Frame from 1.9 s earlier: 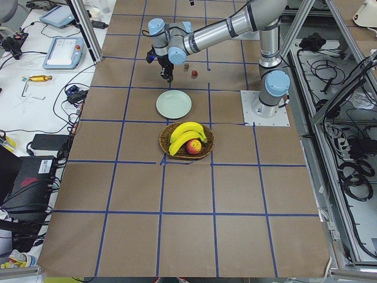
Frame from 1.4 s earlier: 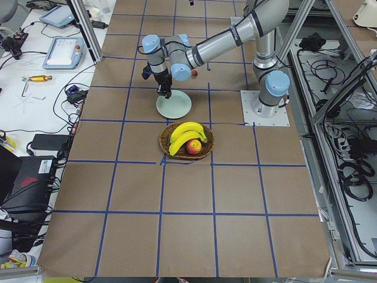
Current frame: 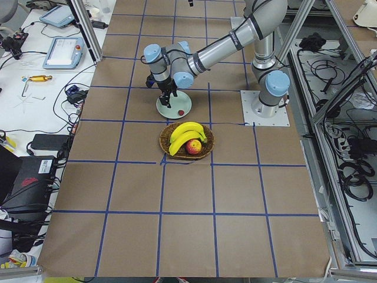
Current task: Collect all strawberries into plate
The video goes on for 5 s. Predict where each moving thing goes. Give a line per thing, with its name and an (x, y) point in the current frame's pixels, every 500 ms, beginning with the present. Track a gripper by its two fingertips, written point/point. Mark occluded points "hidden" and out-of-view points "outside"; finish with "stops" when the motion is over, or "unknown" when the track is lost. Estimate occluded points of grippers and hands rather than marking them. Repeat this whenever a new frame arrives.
red strawberry: hidden hidden (194, 74) (194, 74) (194, 74) (194, 74) (194, 74) (188, 74) (181, 74) (176, 80) (175, 94)
robot's left gripper: (171, 108)/(176, 98) (170, 94)/(176, 84) (176, 77)/(181, 67) (185, 72)/(189, 62) (191, 75)/(195, 65) (192, 76)/(196, 66) (193, 77)/(196, 69) (194, 76)/(195, 73) (184, 73)/(186, 69) (175, 85)/(177, 81) (174, 100)/(176, 96)

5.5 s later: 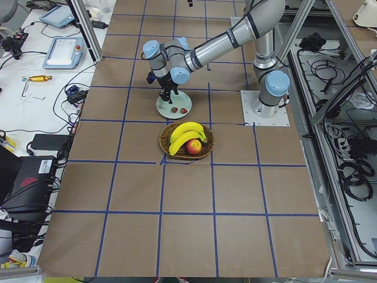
red strawberry: hidden hidden hidden hidden (186, 66) (185, 66) (184, 65) (183, 66) (176, 81) (170, 94) (170, 96)
robot's left gripper: (172, 103)/(177, 97) (170, 93)/(176, 84) (176, 75)/(181, 65) (180, 68)/(186, 58) (179, 68)/(185, 59) (181, 70)/(187, 61) (184, 68)/(186, 65) (181, 67)/(183, 64) (170, 80)/(172, 77) (168, 97)/(170, 94) (165, 100)/(171, 91)

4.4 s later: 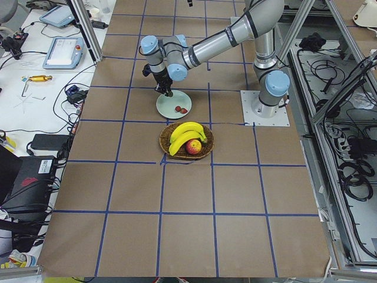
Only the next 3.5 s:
robot's left gripper: (167, 96)/(170, 93) (166, 100)/(171, 93) (164, 92)/(169, 81) (168, 71)/(170, 61) (175, 54)/(176, 44) (183, 51)/(184, 40) (184, 50)/(184, 39) (184, 48)/(184, 37)
robot's right gripper: (191, 7)/outside (190, 6)/outside (190, 6)/outside (190, 5)/outside (188, 3)/outside (189, 3)/outside (183, 3)/outside outside

